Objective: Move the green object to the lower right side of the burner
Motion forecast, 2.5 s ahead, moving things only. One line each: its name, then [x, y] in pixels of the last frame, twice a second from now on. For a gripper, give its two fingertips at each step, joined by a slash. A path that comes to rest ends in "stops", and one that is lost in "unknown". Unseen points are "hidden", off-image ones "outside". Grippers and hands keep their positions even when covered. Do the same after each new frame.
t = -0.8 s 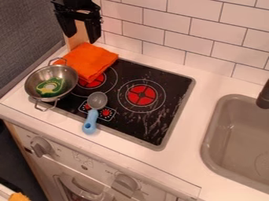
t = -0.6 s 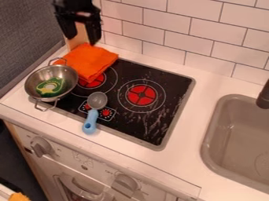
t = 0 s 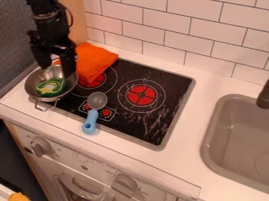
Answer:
green toy pepper half: [51, 87] [52, 86] [57, 78] [62, 71] [99, 95] [120, 115]
black robot gripper: [45, 68]/[68, 77] [42, 77]/[65, 86] [50, 71]/[67, 77] [58, 64]/[70, 68] [96, 86]/[107, 92] [116, 101]/[129, 108]

